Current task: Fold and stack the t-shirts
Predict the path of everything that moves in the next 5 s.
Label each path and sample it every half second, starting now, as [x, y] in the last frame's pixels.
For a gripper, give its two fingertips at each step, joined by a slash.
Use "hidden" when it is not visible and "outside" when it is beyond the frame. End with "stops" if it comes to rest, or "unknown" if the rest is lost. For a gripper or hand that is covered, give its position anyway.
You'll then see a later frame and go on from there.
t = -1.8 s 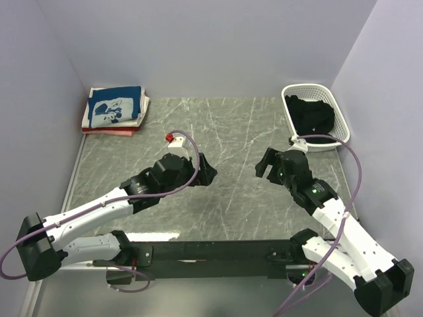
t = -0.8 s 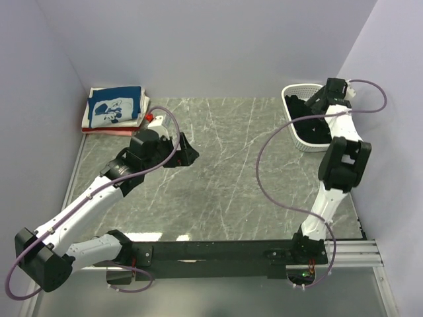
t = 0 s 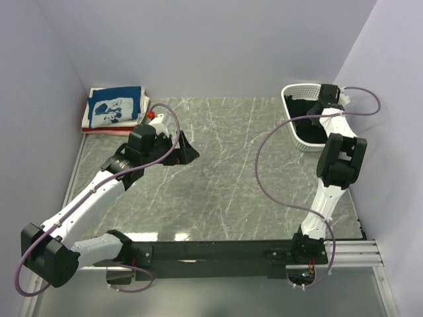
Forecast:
black t-shirt: [311, 121] [304, 99] [251, 106] [230, 128] [234, 146] [233, 145] [229, 147] [208, 155] [208, 155] [206, 154] [204, 144]
robot's left gripper: [180, 155]/[198, 154] [180, 153]/[198, 153] [174, 154]/[193, 153] [171, 168]/[189, 165] [176, 180]/[190, 175] [194, 173]/[207, 171] [191, 170]/[191, 170] [157, 157]/[157, 157] [158, 161]/[158, 161] [155, 158]/[155, 158] [126, 118]/[126, 118]
robot's right gripper: [313, 118]/[313, 119] [314, 76]/[315, 77] [265, 67]/[267, 68] [245, 104]/[257, 109] [252, 154]/[265, 161] [258, 161]/[271, 168] [264, 163]/[276, 171] [257, 169]/[268, 176] [240, 179]/[252, 184] [245, 177]/[245, 177] [284, 118]/[284, 118]

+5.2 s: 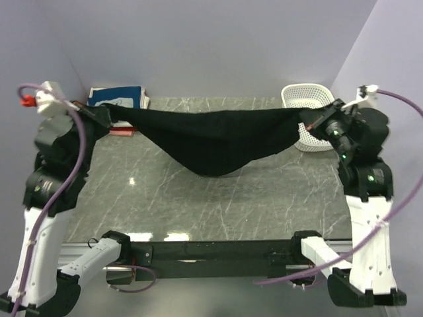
black t-shirt: [210, 135] [202, 149] [208, 142] [214, 136] [220, 145] [221, 152] stops
robot's left gripper: [105, 106]/[105, 106] [70, 94]/[70, 94] [119, 46]/[119, 46] [103, 62]/[103, 62] [133, 174]/[141, 166] [128, 182]/[134, 172] [130, 191]/[135, 181] [131, 184]/[131, 184] [129, 182]/[129, 182] [127, 180]/[127, 180] [126, 180]/[126, 180]
robot's right gripper: [302, 111]/[302, 111] [317, 99]/[317, 99] [287, 49]/[287, 49] [299, 73]/[299, 73] [273, 163]/[283, 172] [271, 187]/[280, 196] [267, 197]/[276, 206] [257, 206]/[267, 214] [253, 220]/[264, 226] [255, 220]/[268, 226] [249, 240]/[262, 244]

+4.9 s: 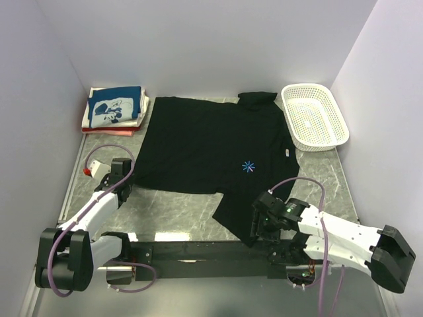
black t-shirt: [220, 154] [220, 154] [219, 154] [216, 160] [216, 161] [215, 153] [215, 149] stops
robot's left gripper: [126, 180]/[126, 180] [126, 179]/[126, 179] [123, 179]/[123, 179] [116, 185]/[116, 185] [124, 175]/[124, 175] [134, 161]/[134, 161] [133, 153]/[133, 153] [129, 150]/[129, 150] [134, 146]/[134, 146] [131, 148]/[137, 140] [133, 154]/[142, 142]
robot's right gripper: [250, 240]/[263, 244] [244, 236]/[246, 238] [255, 229]/[255, 229] [267, 234]/[267, 234] [254, 211]/[254, 211] [248, 170]/[248, 170] [260, 159]/[260, 159] [268, 154]/[268, 154] [273, 153]/[273, 153] [270, 149]/[274, 153] [266, 160]/[273, 166]

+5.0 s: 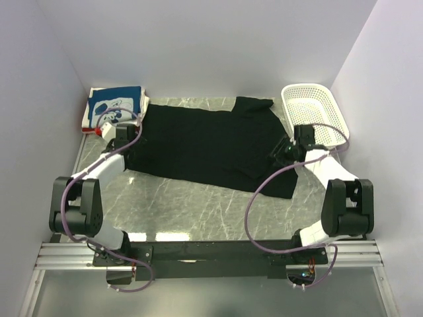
black t-shirt: [215, 146] [215, 146] [215, 146] [215, 146] [215, 146] [215, 146] [215, 146] [213, 148] [210, 158] [210, 169] [210, 175]
robot's left gripper: [132, 153]/[141, 141] [138, 157]/[146, 145] [136, 153]/[145, 142] [130, 164]/[138, 153] [128, 178]/[134, 167] [129, 174]/[134, 164] [130, 170]/[134, 164] [128, 169]/[128, 169] [115, 185]/[115, 185] [111, 201]/[114, 188] [113, 159]/[121, 149]
robot's right gripper: [266, 158]/[273, 164] [257, 167]/[265, 173] [243, 137]/[250, 142] [250, 146]/[259, 151] [261, 179]/[269, 185] [268, 187]/[277, 197] [276, 190]/[284, 200] [284, 186]/[284, 186] [287, 189]/[287, 189] [283, 196]/[294, 209] [268, 166]/[280, 177]

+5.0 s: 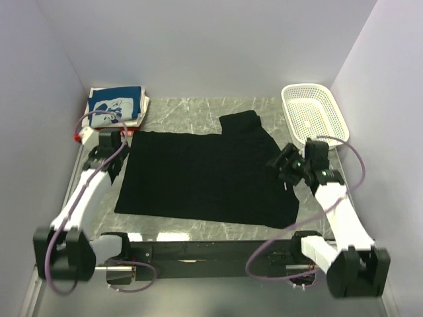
black t-shirt: [210, 175] [210, 175] [210, 175] [210, 175] [210, 175] [210, 175] [210, 175] [210, 175] [210, 176] [209, 182] [209, 187]
robot's left gripper: [115, 158]/[122, 148] [133, 133]/[140, 128] [140, 131]/[145, 128] [140, 134]/[145, 131] [143, 133]/[143, 133] [142, 132]/[142, 132] [143, 132]/[143, 132] [143, 131]/[143, 131] [141, 131]/[141, 131] [136, 138]/[136, 138] [133, 156]/[133, 156]
robot's right gripper: [267, 164]/[279, 174] [257, 129]/[267, 136] [254, 121]/[264, 127] [253, 123]/[263, 130] [252, 123]/[262, 129] [255, 117]/[265, 123] [256, 118]/[260, 121] [261, 122]/[261, 122] [272, 119]/[272, 119] [278, 139]/[278, 139] [276, 169]/[276, 169]

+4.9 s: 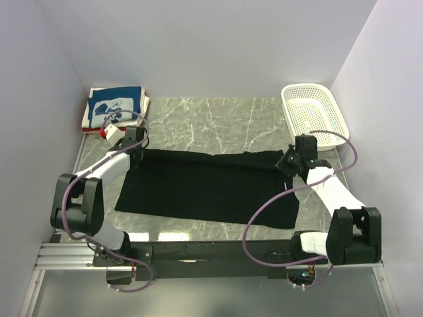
robot's left gripper: [133, 154]/[133, 154] [132, 163]/[132, 163] [131, 170]/[131, 170] [125, 170]/[129, 163] [138, 164]/[143, 158] [145, 164]/[150, 158] [146, 164]/[151, 159] [147, 165]/[151, 159] [147, 165]/[152, 160] [150, 165]/[155, 159] [185, 172]/[195, 169]
robot's right gripper: [276, 166]/[276, 166] [276, 172]/[276, 172] [275, 179]/[275, 179] [271, 176]/[279, 181] [254, 158]/[262, 162] [246, 157]/[254, 160] [247, 161]/[247, 161] [244, 170]/[244, 170] [242, 179]/[242, 179] [235, 200]/[236, 200] [256, 188]/[267, 193]

